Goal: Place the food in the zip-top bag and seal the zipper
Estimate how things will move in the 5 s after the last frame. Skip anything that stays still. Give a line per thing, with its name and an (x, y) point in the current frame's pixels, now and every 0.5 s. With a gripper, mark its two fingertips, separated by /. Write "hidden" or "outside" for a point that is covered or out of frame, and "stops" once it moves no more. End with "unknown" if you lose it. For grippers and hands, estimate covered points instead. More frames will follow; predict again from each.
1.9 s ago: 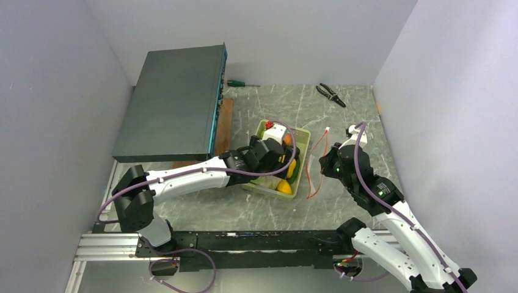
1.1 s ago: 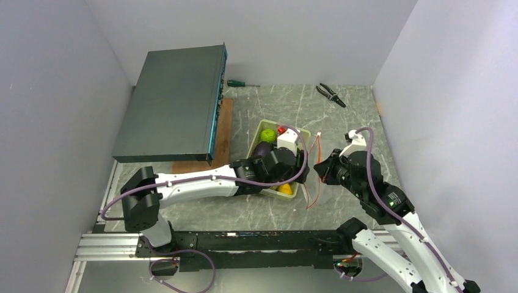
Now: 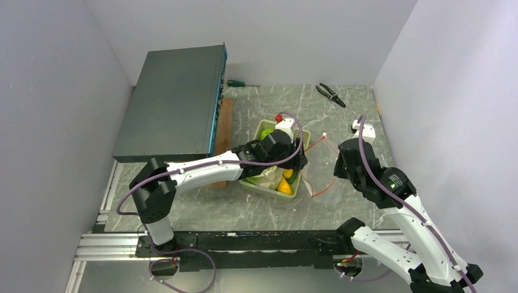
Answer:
clear zip-top bag with orange zipper: (320, 168) (321, 171) (320, 170) (319, 169) (318, 170) (319, 170) (323, 171) (320, 171) (313, 172) (303, 176) (299, 175)
white cauliflower with pale leaves: (268, 177) (265, 177) (265, 176) (270, 175) (275, 170) (285, 158) (292, 161) (293, 164) (290, 163) (293, 174) (298, 179)
robot's left gripper: (292, 158)/(306, 161) (283, 153)/(303, 161) (256, 164)/(276, 176) (259, 163)/(275, 174) (263, 167)/(269, 171) (269, 156)/(275, 159) (284, 158)/(289, 159) (285, 161)/(291, 162) (279, 166)/(285, 168) (278, 167)/(283, 171) (283, 176)/(287, 182)
robot's right gripper: (339, 162)/(340, 162) (333, 160)/(334, 160) (329, 158)/(330, 158) (328, 158)/(328, 158) (326, 158)/(326, 158) (321, 156)/(321, 156) (316, 155)/(317, 155) (302, 157)/(303, 157) (293, 159)/(293, 159) (287, 159)/(287, 159) (281, 151)/(281, 151)

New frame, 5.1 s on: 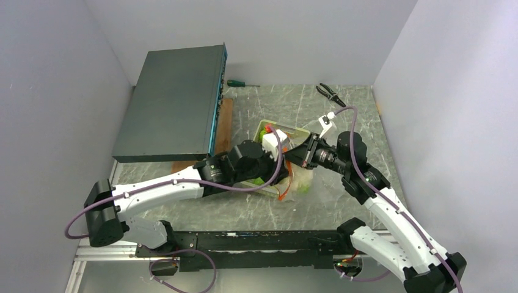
clear zip-top bag with orange zipper: (300, 173) (302, 168) (296, 171) (293, 171) (296, 169) (322, 169) (327, 174) (326, 175) stops
white cauliflower with pale leaves: (299, 176) (293, 163) (290, 171) (289, 172) (293, 173) (323, 180) (329, 187) (326, 188) stops
robot's left gripper: (283, 167)/(289, 171) (276, 159)/(287, 163) (268, 163)/(282, 173) (255, 177)/(271, 181) (275, 167)/(275, 167) (309, 162)/(309, 162) (293, 165)/(314, 175) (261, 159)/(285, 167) (256, 160)/(270, 166) (260, 170)/(274, 177) (261, 175)/(270, 180)
robot's right gripper: (282, 154)/(282, 155) (284, 157)/(284, 157) (293, 152)/(293, 152) (295, 154)/(295, 154) (302, 155)/(302, 155) (335, 157)/(335, 157) (342, 162)/(342, 162) stops

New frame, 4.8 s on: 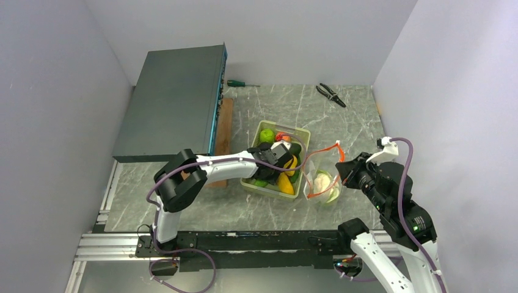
clear zip-top bag with orange zipper: (323, 174) (322, 174) (317, 177) (314, 178) (314, 176) (314, 178) stops
white cauliflower with pale leaves: (325, 186) (324, 187) (319, 189) (316, 190) (315, 190) (316, 192) (315, 192) (316, 192) (318, 194) stops
bumpy light green vegetable: (262, 178) (261, 173) (289, 154) (309, 154) (312, 162) (309, 174) (304, 176) (304, 176) (306, 178) stops
yellow pear-shaped fruit: (290, 165) (288, 166) (282, 171) stops
robot's left gripper: (262, 175)/(270, 179) (264, 160)/(274, 165) (284, 148)/(292, 155) (316, 154)/(319, 166) (320, 155)/(324, 167) (313, 142)/(323, 164) (299, 143)/(313, 155) (294, 158)/(304, 165) (292, 164)/(303, 171) (294, 165)/(307, 174) (294, 165)/(303, 171)
robot's right gripper: (338, 163)/(338, 163) (338, 164)/(338, 164) (332, 165)/(332, 165) (323, 166)/(324, 166) stops

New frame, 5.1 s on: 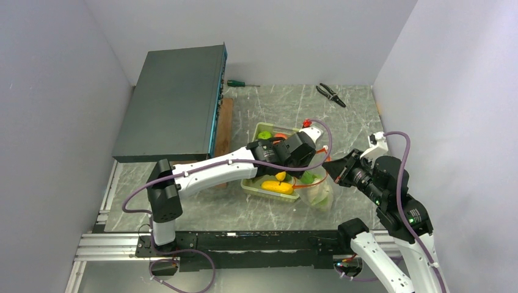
white cauliflower with pale leaves: (320, 196) (316, 191) (318, 195) (309, 200) (315, 192) (314, 190) (313, 190) (316, 191) (319, 193) stops
bumpy light green vegetable: (308, 177) (312, 167) (326, 179) (316, 182) (316, 171) (316, 170) (317, 169) (324, 170) (328, 171) stops
robot's left gripper: (294, 164)/(303, 169) (297, 153)/(306, 159) (307, 171)/(317, 176) (293, 166)/(310, 172) (295, 168)/(312, 176) (276, 152)/(296, 161) (250, 165)/(272, 172) (257, 166)/(278, 172) (268, 161)/(286, 167) (265, 162)/(285, 170) (265, 167)/(283, 175)
robot's right gripper: (324, 163)/(324, 163) (323, 162)/(323, 162) (323, 161)/(323, 161) (323, 161)/(323, 162) (325, 162)/(325, 162) (330, 160)/(330, 160) (329, 162)/(329, 162) (334, 159)/(334, 160) (343, 162)/(343, 162) stops

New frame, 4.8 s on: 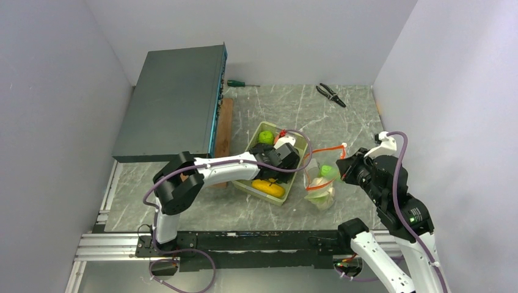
yellow pear-shaped fruit: (274, 173) hidden hidden (303, 150) (319, 159) (326, 171) (324, 178) (323, 178) (323, 177) (324, 181) (321, 182)
robot's left gripper: (264, 166)/(283, 174) (270, 168)/(280, 173) (272, 163)/(281, 167) (289, 156)/(297, 161) (314, 166)/(321, 170) (320, 176)/(327, 180) (310, 174)/(322, 181) (285, 158)/(298, 165) (304, 172)/(304, 172) (323, 163)/(323, 163) (313, 169)/(313, 169)

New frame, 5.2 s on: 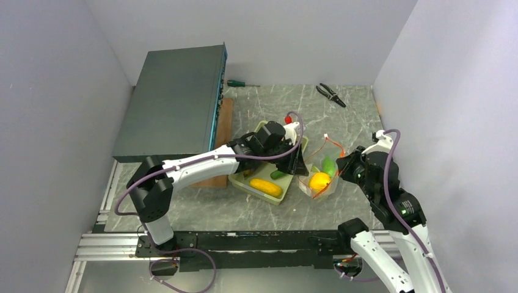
bumpy light green vegetable: (328, 166) (331, 169) (335, 173) (338, 174) (338, 175) (338, 176) stops
dark red fruit: hidden hidden hidden hidden hidden hidden hidden (286, 155) (311, 152) (322, 170) (329, 161)
robot's left gripper: (304, 173)/(308, 174) (275, 161)/(288, 169) (262, 158)/(279, 166) (268, 142)/(283, 149) (268, 147)/(281, 154) (269, 149)/(278, 154) (271, 146)/(280, 150) (281, 152)/(289, 155) (307, 150)/(313, 153) (313, 153)/(328, 161) (299, 154)/(316, 163)

